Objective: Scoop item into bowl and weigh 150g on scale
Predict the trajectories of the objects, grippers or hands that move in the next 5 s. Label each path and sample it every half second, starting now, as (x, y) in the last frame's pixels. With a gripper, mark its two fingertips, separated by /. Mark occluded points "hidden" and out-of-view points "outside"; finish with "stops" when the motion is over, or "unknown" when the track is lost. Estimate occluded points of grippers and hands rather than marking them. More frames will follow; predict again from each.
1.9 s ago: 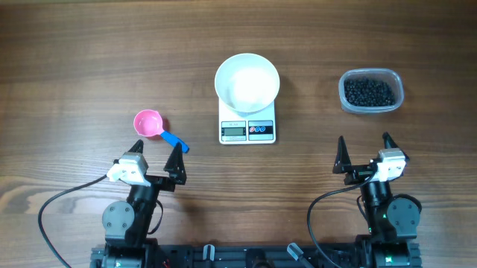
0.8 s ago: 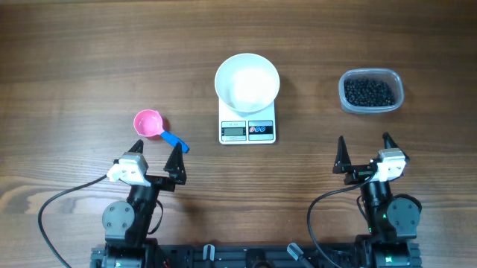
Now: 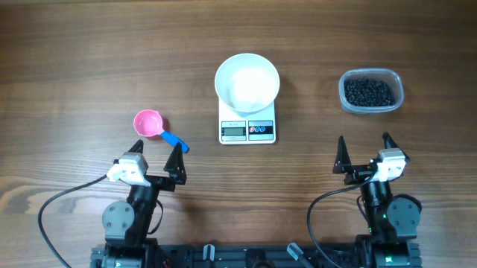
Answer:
robot's left gripper: (142, 141)/(178, 144) (142, 141)/(178, 144) (142, 141)/(178, 144) (142, 141)/(178, 144) (140, 137)/(175, 140) (139, 138)/(174, 140) (140, 138)/(175, 140) (140, 138)/(175, 140) (140, 138)/(175, 140) (139, 137)/(174, 139) (132, 135)/(169, 136)

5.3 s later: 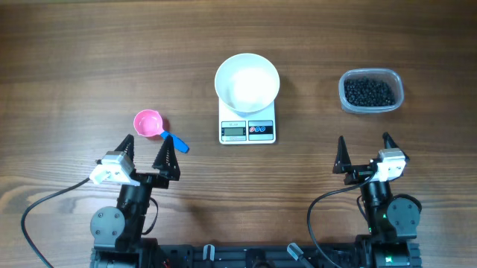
robot's left gripper: (132, 135)/(169, 136) (126, 140)/(162, 136) (116, 145)/(152, 136) (111, 134)/(147, 122) (111, 113)/(148, 98) (108, 105)/(146, 90) (114, 95)/(155, 80) (121, 98)/(160, 84) (128, 117)/(164, 98) (129, 118)/(165, 99) (129, 113)/(165, 94)

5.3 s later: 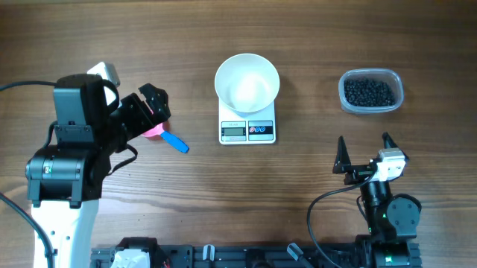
pink scoop with blue handle: (158, 130) (158, 130) (158, 130) (158, 130) (158, 130) (158, 130) (158, 129) (159, 128) (159, 126) (162, 119) (165, 127)
robot's left gripper: (130, 113)/(165, 94) (127, 93)/(162, 74) (122, 139)/(144, 104) (131, 149)/(145, 120) (139, 148)/(151, 121) (145, 145)/(153, 124) (145, 143)/(151, 128) (145, 140)/(149, 130) (147, 132)/(147, 132) (149, 123)/(149, 123) (152, 137)/(152, 137)

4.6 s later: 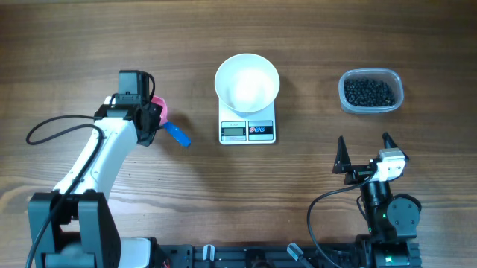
pink scoop with blue handle: (162, 118) (165, 126) (168, 126) (172, 130) (172, 130) (173, 131) (175, 132) (176, 132) (177, 132) (179, 131) (187, 133)
robot's left gripper: (150, 124)/(150, 123) (153, 136)/(153, 135) (156, 138)/(156, 138) (160, 142)/(160, 142) (161, 142)/(161, 142) (162, 144)/(162, 144) (163, 144)/(163, 144) (165, 144)/(165, 144) (168, 144)/(168, 144) (170, 144)/(170, 144) (174, 148)/(174, 148)
robot's right gripper: (341, 137)/(383, 134) (341, 137)/(383, 134) (341, 137)/(383, 134) (338, 136)/(348, 141) (323, 145)/(321, 152) (314, 150)/(320, 158) (297, 153)/(302, 159) (296, 153)/(301, 155) (299, 145)/(305, 149) (283, 149)/(286, 150) (249, 156)/(261, 155)

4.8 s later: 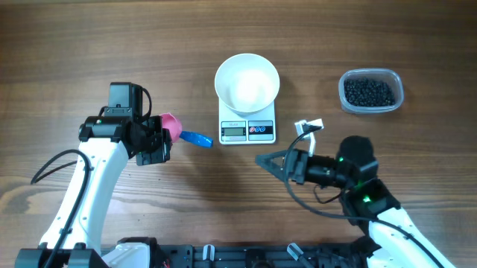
pink scoop with blue handle: (180, 130) (199, 139) (216, 144) (227, 149) (230, 151) (230, 151) (230, 151) (229, 151) (229, 150) (235, 151) (266, 155)
robot's left gripper: (171, 144)/(171, 144) (189, 153)/(189, 153) (205, 153)/(205, 153) (219, 162)/(219, 161) (219, 162)/(219, 162) (219, 161)/(219, 161) (219, 161)/(219, 161) (219, 161)/(219, 161) (219, 161)/(219, 161) (218, 173)/(219, 151) (212, 189)/(215, 151)
robot's right gripper: (256, 159)/(264, 158) (244, 156)/(258, 155) (231, 163)/(244, 163) (236, 155)/(244, 160) (237, 154)/(242, 158) (238, 154)/(241, 158) (238, 155)/(241, 157) (237, 156)/(240, 159) (238, 157)/(239, 158) (238, 157)/(239, 158) (261, 154)/(261, 154)

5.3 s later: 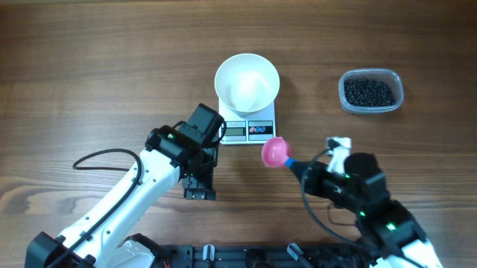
pink scoop with blue handle: (285, 158) (323, 138) (336, 133) (339, 131) (341, 129) (341, 129) (341, 129) (341, 129) (340, 129) (338, 130) (334, 132)
robot's left gripper: (210, 192)/(213, 155) (232, 135)/(232, 135) (251, 130)/(251, 130) (255, 128)/(255, 128) (253, 128)/(253, 128) (253, 128)/(253, 128) (253, 129)/(253, 129) (252, 129)/(252, 129) (249, 121)/(253, 120) (155, 145)/(196, 134) (186, 138)/(225, 165)
robot's right gripper: (295, 166)/(295, 166) (331, 149)/(332, 150) (341, 144)/(342, 144) (344, 143)/(344, 143) (344, 142)/(345, 142) (344, 141)/(345, 142) (344, 141)/(345, 142) (344, 141)/(345, 142) (344, 141)/(345, 142) (342, 142)/(342, 142) (338, 147)/(338, 148)

